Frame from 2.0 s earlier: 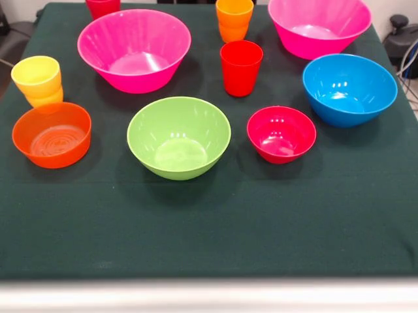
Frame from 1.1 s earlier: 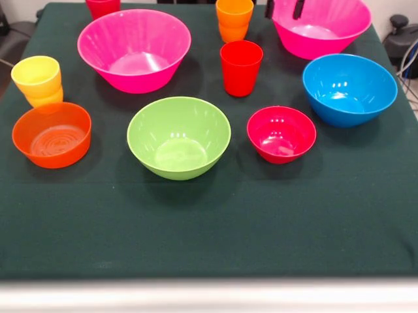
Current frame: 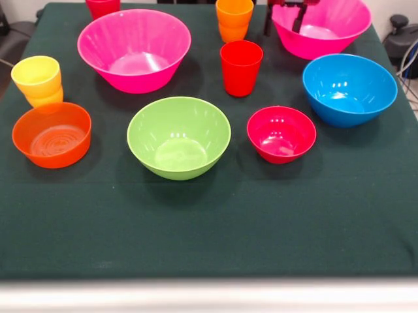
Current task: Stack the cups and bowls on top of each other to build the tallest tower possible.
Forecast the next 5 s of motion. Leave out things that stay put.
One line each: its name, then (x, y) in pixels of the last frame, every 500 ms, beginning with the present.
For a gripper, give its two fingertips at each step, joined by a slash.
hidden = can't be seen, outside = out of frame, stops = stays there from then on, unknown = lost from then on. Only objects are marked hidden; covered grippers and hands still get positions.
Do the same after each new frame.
large pink bowl: (319, 22) (327, 27) (330, 29) (338, 28) (353, 25) (369, 22) (380, 13) (391, 3) (400, 0) hidden hidden
gripper: (293, 36)/(273, 36) (288, 36)/(285, 36) (291, 39)/(288, 39) (302, 32)/(299, 32) (321, 4)/(321, 4) outside outside outside outside outside outside

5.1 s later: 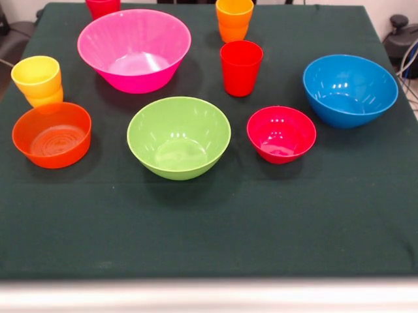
large pink bowl: hidden hidden hidden (387, 1) (369, 5) (356, 19) (346, 41) (333, 60) (318, 78) (307, 96) (301, 108)
gripper: outside outside outside outside outside outside (285, 17)/(285, 17) (274, 44)/(274, 44) (257, 66)/(257, 66) (245, 88)/(245, 88) (243, 101)/(243, 101)

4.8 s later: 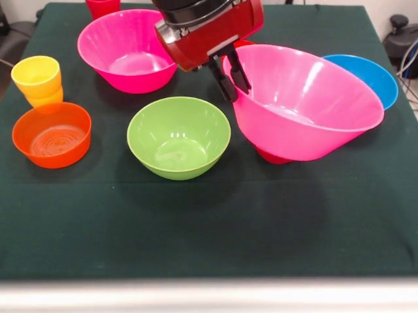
large pink bowl: (303, 102) (300, 119) (304, 144) (302, 179) (300, 197) (297, 200) (294, 198) (283, 196) (281, 212) (289, 219) (283, 215)
small red bowl: (281, 134) hidden hidden (291, 145) (291, 149) (291, 149) stops
gripper: (245, 93)/(245, 93) (239, 112)/(239, 112) (243, 139)/(243, 139) (245, 182)/(245, 182) (243, 209)/(243, 209) (235, 209)/(235, 209) (235, 205)/(235, 205) (226, 202)/(226, 202) (214, 217)/(214, 217) (222, 225)/(222, 225) (220, 224)/(220, 224)

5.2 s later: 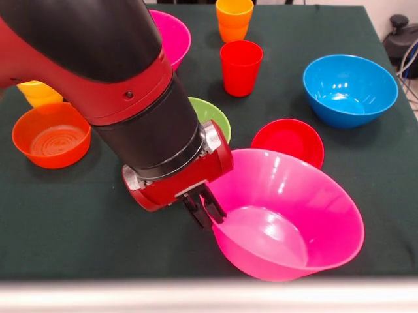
large pink bowl: (281, 214) (273, 215) (266, 217) (258, 220) (253, 221) stops
gripper: (220, 223)/(220, 223) (216, 224)/(216, 224) (229, 215)/(200, 234) (228, 214)/(198, 234) (222, 206)/(192, 226) (198, 173)/(163, 193) (209, 119)/(177, 140) (253, 75)/(228, 96) (263, 68)/(239, 85) (276, 70)/(252, 85) (296, 78)/(274, 92)

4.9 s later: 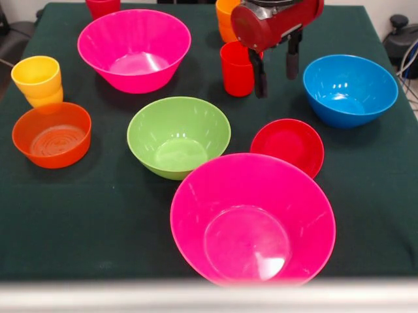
small red bowl: (287, 150) (287, 150) (287, 150) (287, 150) (290, 151) (300, 155) stops
gripper: (294, 77)/(271, 91) (303, 84)/(281, 98) (300, 85)/(279, 99) (295, 94)/(275, 109) (299, 103)/(281, 118) (314, 106)/(297, 121) (326, 106)/(310, 122) (330, 106)/(313, 122) (341, 104)/(325, 121) (356, 102)/(341, 119) (375, 97)/(361, 115)

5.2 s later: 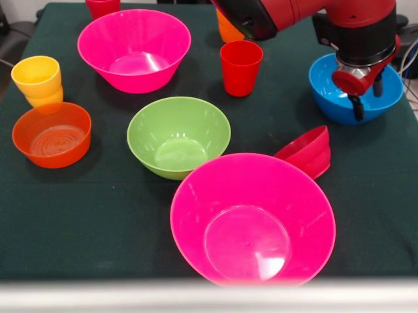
gripper: (382, 95)/(368, 113) (379, 94)/(365, 111) (369, 91)/(353, 108) (366, 97)/(349, 112) (375, 112)/(356, 127) (360, 121)/(339, 135) (322, 133)/(299, 145) (300, 138)/(275, 149) (289, 141)/(265, 151) (276, 144)/(254, 154) (269, 137)/(248, 146)

